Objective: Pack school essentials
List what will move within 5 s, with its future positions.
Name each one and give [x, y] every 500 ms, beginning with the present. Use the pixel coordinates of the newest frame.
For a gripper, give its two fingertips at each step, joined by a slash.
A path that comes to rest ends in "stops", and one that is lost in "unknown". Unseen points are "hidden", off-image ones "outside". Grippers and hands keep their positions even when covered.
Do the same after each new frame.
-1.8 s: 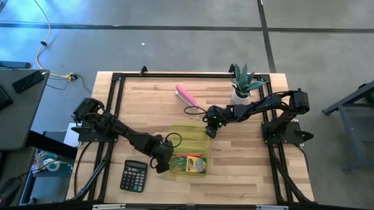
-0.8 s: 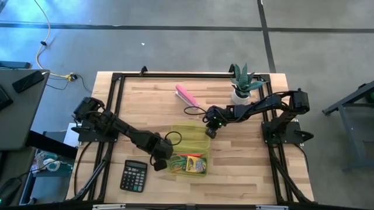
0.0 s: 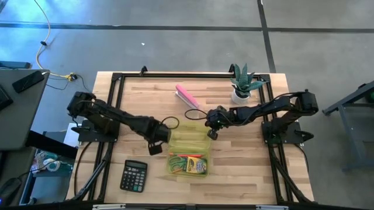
robot's left gripper: [155, 138]/[155, 138] [159, 128]/[159, 128] [165, 119]/[165, 119] [171, 123]/[171, 123] [173, 130]/[173, 130] [174, 130]/[174, 130] stops
robot's right gripper: [207, 125]/[207, 125] [207, 124]/[207, 124] [207, 124]/[207, 124] [203, 122]/[203, 122] [204, 122]/[204, 122] [204, 123]/[204, 122] [201, 126]/[203, 121] [198, 163]/[199, 158] [195, 181]/[195, 176] [195, 186]/[195, 181] [197, 184]/[197, 179]

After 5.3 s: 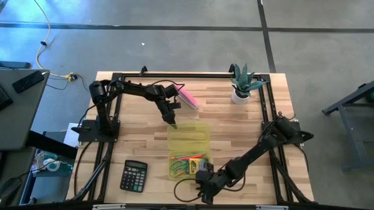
robot's left gripper: [176, 129]/[176, 129] [177, 129]/[177, 129] [178, 135]/[178, 135] [177, 149]/[177, 149] [177, 153]/[177, 153] [177, 152]/[177, 152] [177, 152]/[177, 152] [177, 151]/[177, 151] [178, 151]/[178, 151] [182, 143]/[182, 143] [181, 140]/[181, 140]
robot's right gripper: [196, 188]/[196, 183] [195, 183]/[196, 178] [193, 179]/[195, 174] [194, 175]/[196, 171] [195, 178]/[196, 174] [198, 186]/[200, 181] [199, 172]/[201, 167] [198, 155]/[200, 151] [200, 158]/[202, 153] [202, 157]/[204, 153] [203, 152]/[205, 148]

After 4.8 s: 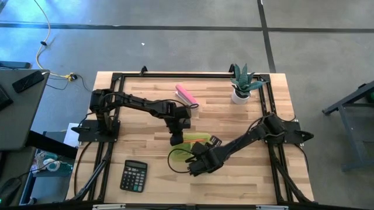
robot's left gripper: [181, 141]/[181, 141] [180, 140]/[180, 140] [178, 133]/[178, 133] [176, 123]/[176, 123] [170, 121]/[170, 121] [165, 125]/[165, 125] [158, 128]/[158, 129] [153, 125]/[153, 125] [151, 125]/[151, 125] [148, 133]/[148, 133] [150, 130]/[149, 130]
robot's right gripper: [203, 152]/[205, 149] [203, 152]/[205, 148] [204, 152]/[206, 148] [204, 150]/[206, 145] [204, 142]/[206, 137] [216, 117]/[219, 112] [232, 100]/[234, 97] [247, 99]/[247, 99] [238, 115]/[238, 115] [241, 124]/[241, 124] [239, 128]/[239, 128]

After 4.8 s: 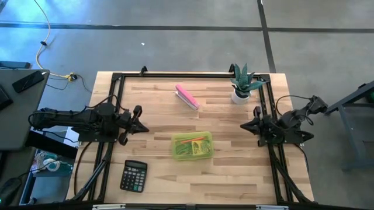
robot's left gripper: [149, 132]/[149, 132] [150, 130]/[150, 130] [150, 128]/[150, 128] [147, 127]/[147, 127] [145, 127]/[145, 127] [147, 121]/[147, 121] stops

